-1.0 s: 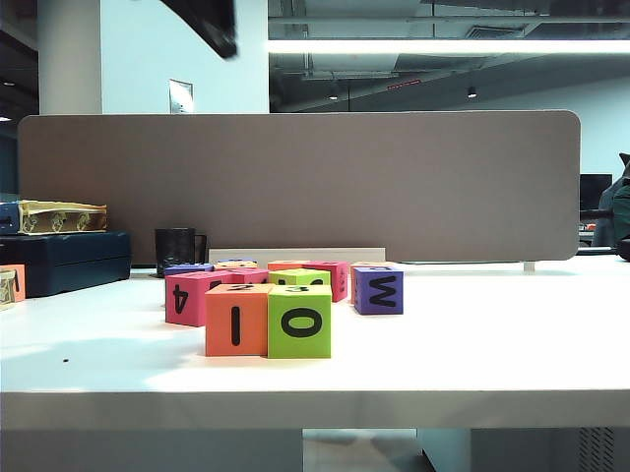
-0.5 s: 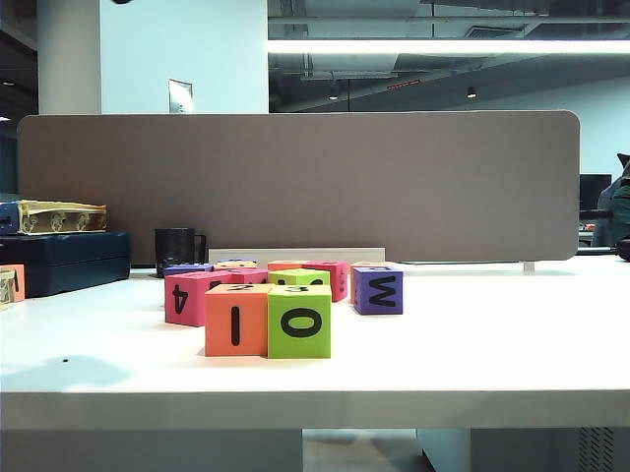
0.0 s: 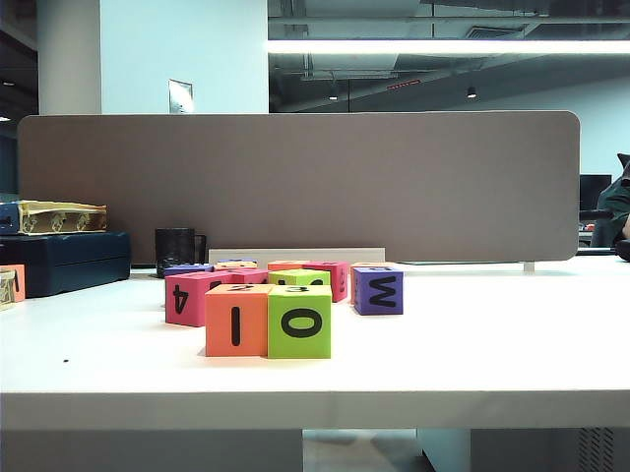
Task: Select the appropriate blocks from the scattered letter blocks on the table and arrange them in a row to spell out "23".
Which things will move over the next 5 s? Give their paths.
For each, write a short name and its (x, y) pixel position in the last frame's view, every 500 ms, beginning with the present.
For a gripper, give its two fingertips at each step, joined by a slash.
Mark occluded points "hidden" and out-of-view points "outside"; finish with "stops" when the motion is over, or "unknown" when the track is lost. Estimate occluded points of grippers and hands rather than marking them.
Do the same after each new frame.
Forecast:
robot's left gripper: (35, 4)/(36, 3) outside (21, 30)/(22, 30) (21, 30)/(22, 30) (18, 25)/(19, 25) outside outside outside outside stops

